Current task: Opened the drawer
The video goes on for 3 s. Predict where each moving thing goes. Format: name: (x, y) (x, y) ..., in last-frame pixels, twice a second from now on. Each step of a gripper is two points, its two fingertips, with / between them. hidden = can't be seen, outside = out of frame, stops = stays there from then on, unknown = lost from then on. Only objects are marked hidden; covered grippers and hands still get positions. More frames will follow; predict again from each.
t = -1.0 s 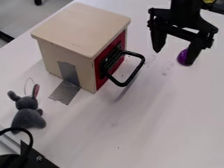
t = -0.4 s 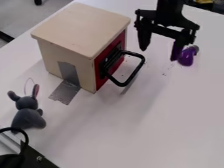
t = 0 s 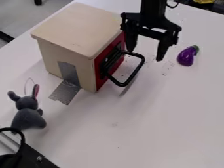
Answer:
red-fronted wooden drawer: (102, 58) (102, 58) (102, 58) (107, 60) (117, 64) (124, 67) (126, 68)
black robot gripper: (130, 52)/(159, 61) (123, 74)/(147, 84) (121, 88)/(139, 97) (132, 92)/(140, 97) (143, 97)/(151, 102) (152, 94)/(167, 101) (156, 85)/(181, 95)

